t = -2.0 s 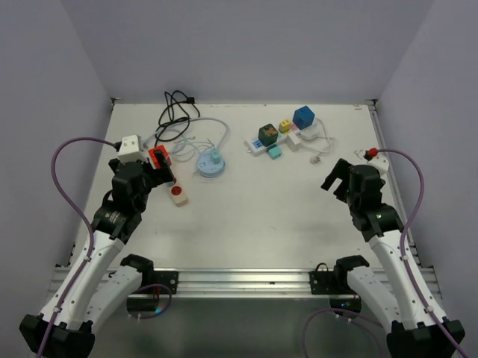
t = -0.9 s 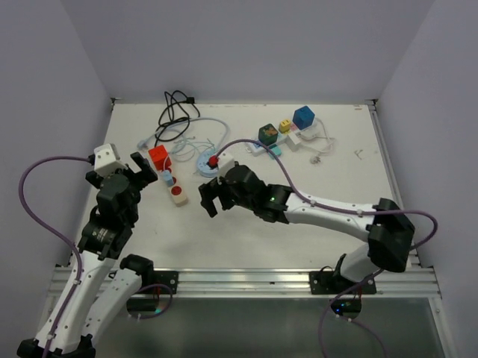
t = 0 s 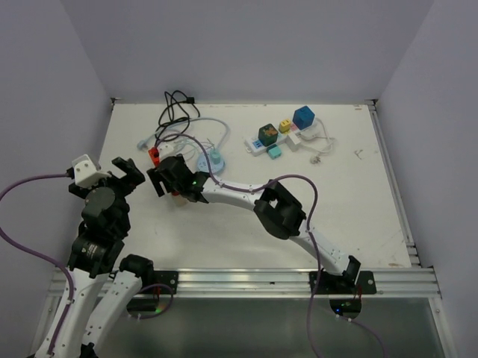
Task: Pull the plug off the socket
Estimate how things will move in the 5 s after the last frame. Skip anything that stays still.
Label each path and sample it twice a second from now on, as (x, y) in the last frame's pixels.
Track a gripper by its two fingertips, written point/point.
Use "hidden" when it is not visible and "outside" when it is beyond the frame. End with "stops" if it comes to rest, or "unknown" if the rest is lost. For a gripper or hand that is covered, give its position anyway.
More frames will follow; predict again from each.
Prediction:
beige power strip with red sockets: (170, 179) (176, 183) (203, 201) (235, 220) (238, 222) stops
red cube adapter: (159, 157) (164, 161) (189, 178) (219, 198) (225, 201) stops
robot's left gripper: (102, 174)/(130, 159) (103, 174)/(130, 159) (106, 173)/(133, 158) (146, 177)/(171, 171) (170, 177)/(192, 177) (192, 178)/(208, 182) (211, 188)/(223, 192) (224, 194)/(227, 195) (228, 192)/(228, 192) stops
robot's right gripper: (158, 184)/(176, 174) (172, 188)/(181, 181) (199, 202)/(208, 194) (234, 225)/(242, 216) (234, 223)/(252, 205) (237, 229)/(250, 218) (241, 226)/(246, 222) (241, 226)/(246, 222) (238, 228)/(243, 223) (241, 226)/(247, 222) (236, 229)/(242, 225)

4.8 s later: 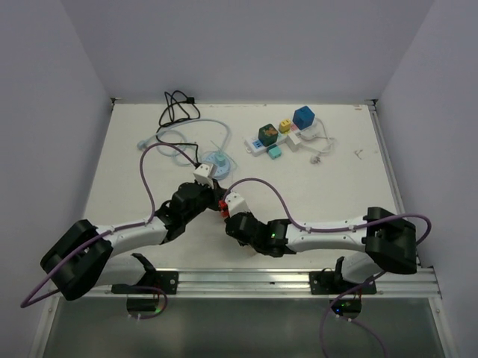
light blue charger plug: hidden (244, 225) hidden hidden (247, 227) (246, 226) hidden hidden hidden hidden (251, 211)
robot's left gripper: (229, 191)/(229, 191) (230, 191)/(230, 191) (230, 191)/(230, 191) (229, 191)/(229, 191) (222, 190)/(222, 190) (219, 202)/(219, 202) (207, 192)/(212, 192) (226, 198)/(228, 199) (231, 200)/(231, 201) stops
robot's right gripper: (236, 230)/(242, 225) (242, 228)/(248, 224) (238, 231)/(244, 227) (243, 229)/(249, 226) (240, 233)/(246, 228) (243, 231)/(249, 227) (243, 232)/(249, 227) (242, 231)/(248, 227) (243, 231)/(248, 226) (244, 224)/(250, 220) (251, 212)/(257, 209)

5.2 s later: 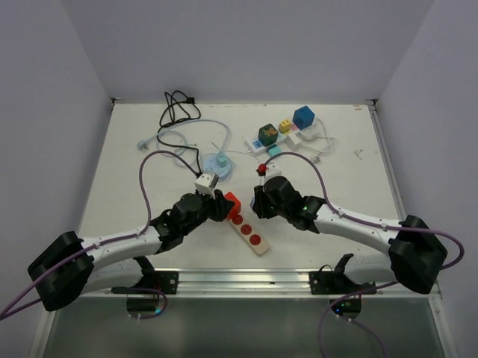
beige power strip with red sockets: (241, 227) (241, 227) (241, 227) (241, 227) (240, 225) (236, 218) (222, 211) (220, 211) (215, 208) (217, 205) (217, 201)
red cube adapter: (229, 205) (229, 205) (229, 205) (229, 205) (227, 203) (227, 195) (218, 189) (219, 188) (220, 188) (223, 187) (230, 185)
light blue charger plug: (256, 204) (249, 197) (248, 197) hidden hidden hidden (248, 198) (248, 198) hidden hidden (248, 198)
robot's left gripper: (228, 199)/(234, 201) (217, 183)/(232, 189) (195, 196)/(211, 199) (185, 199)/(202, 200) (186, 202)/(203, 201) (191, 215)/(208, 214) (211, 213)/(227, 217) (212, 216)/(228, 219) (217, 218)/(223, 218) (217, 214)/(223, 214) (216, 210)/(221, 211)
robot's right gripper: (254, 207)/(261, 205) (243, 193)/(262, 187) (234, 195)/(255, 185) (223, 220)/(243, 205) (221, 212)/(234, 201) (221, 200)/(237, 193) (213, 192)/(228, 188) (215, 189)/(229, 186) (216, 192)/(229, 189) (218, 191)/(233, 188) (226, 189)/(239, 186)

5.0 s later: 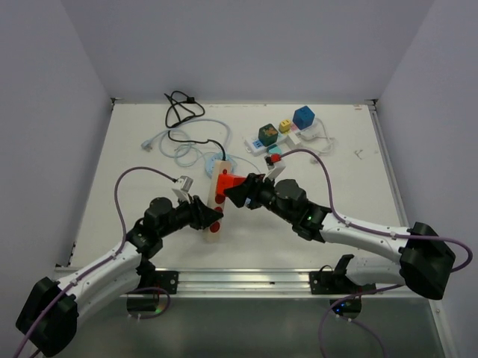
beige power strip with red sockets: (217, 201) (197, 192) (178, 199) (169, 181) stops
red cube adapter: (231, 185) (224, 177) (229, 175) (273, 188) (275, 196) (272, 197) (267, 205) (267, 213) stops
robot's left gripper: (215, 210)/(220, 211) (207, 199)/(213, 200) (178, 207)/(186, 206) (168, 189)/(175, 186) (161, 186)/(178, 174) (154, 167)/(173, 155) (142, 144)/(165, 137) (143, 152)/(167, 146) (151, 156)/(173, 151) (184, 178)/(202, 175) (182, 173)/(201, 170)
robot's right gripper: (226, 190)/(239, 187) (219, 179)/(234, 179) (217, 177)/(233, 177) (267, 190)/(282, 193) (269, 199)/(284, 202) (264, 185)/(288, 187) (241, 157)/(261, 153) (216, 163)/(233, 155) (226, 163)/(227, 163) (228, 159)/(229, 159) (212, 158)/(227, 151)

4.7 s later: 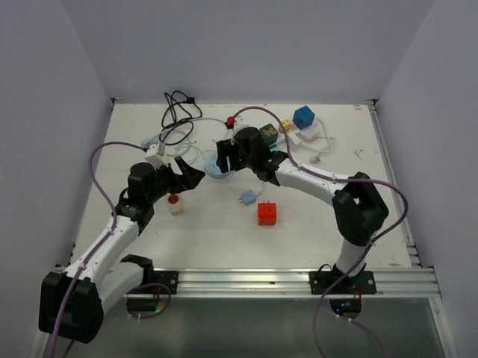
round blue socket: (219, 166) (218, 165) (219, 169) (214, 166) (211, 175) (209, 178) (208, 178) (190, 184) stops
teal charger plug with cable: (223, 157) hidden hidden (224, 160) (221, 170) (218, 173) (217, 174) (232, 168) (229, 168) (220, 180) (212, 190)
robot's left gripper: (185, 176)/(203, 173) (180, 174)/(200, 172) (181, 175)/(201, 172) (188, 182)/(206, 178) (195, 178)/(209, 175) (202, 178)/(207, 176) (199, 177)/(205, 176) (182, 183)/(188, 180) (183, 179)/(190, 176) (173, 155)/(192, 148) (162, 147)/(184, 140)
robot's right gripper: (218, 162)/(234, 156) (214, 158)/(228, 152) (220, 161)/(226, 158) (221, 162)/(227, 160) (219, 174)/(225, 172) (215, 177)/(222, 175) (216, 179)/(222, 178) (230, 168)/(235, 168) (224, 165)/(230, 165) (226, 184)/(234, 182) (225, 186)/(240, 182)

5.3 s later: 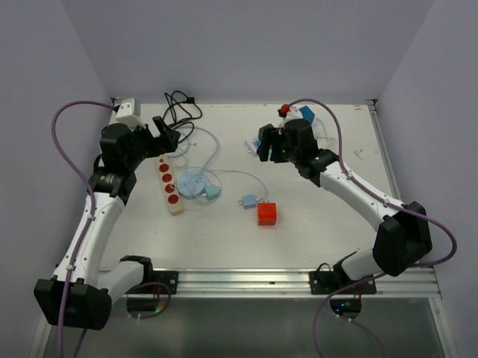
white power strip: (279, 137) (279, 137) (279, 139) (279, 148) (277, 156) (274, 155) (274, 156) (277, 160) (273, 154) stops
dark green cube adapter: (268, 134) (268, 134) (268, 137) (267, 146) (263, 155) (260, 153) (260, 154) (263, 158) (259, 152) stops
blue cube adapter: (303, 117) (303, 117) (304, 119) (305, 129) (306, 143) hidden hidden hidden hidden hidden hidden
small teal adapter: hidden (274, 151) (274, 154) (272, 164) (264, 173) (257, 170) (257, 170) (259, 174) (255, 169) stops
white charger adapter: hidden hidden (293, 144) (290, 156) (283, 168) (277, 168) (277, 168) (280, 171) (276, 167) stops
robot's left gripper: (154, 137)/(178, 133) (158, 147)/(183, 145) (160, 147)/(185, 146) (170, 146)/(193, 145) (219, 160)/(237, 160) (233, 156)/(249, 155) (241, 154)/(247, 154) (243, 159)/(248, 157) (238, 152)/(244, 151) (234, 150)/(242, 150) (225, 158)/(232, 156)
robot's right gripper: (258, 151)/(275, 150) (253, 127)/(276, 122) (260, 136)/(276, 132) (263, 152)/(277, 148) (259, 155)/(273, 153) (255, 152)/(268, 152) (256, 153)/(269, 152) (260, 158)/(273, 157) (255, 149)/(269, 150) (252, 150)/(266, 149) (258, 155)/(272, 152)

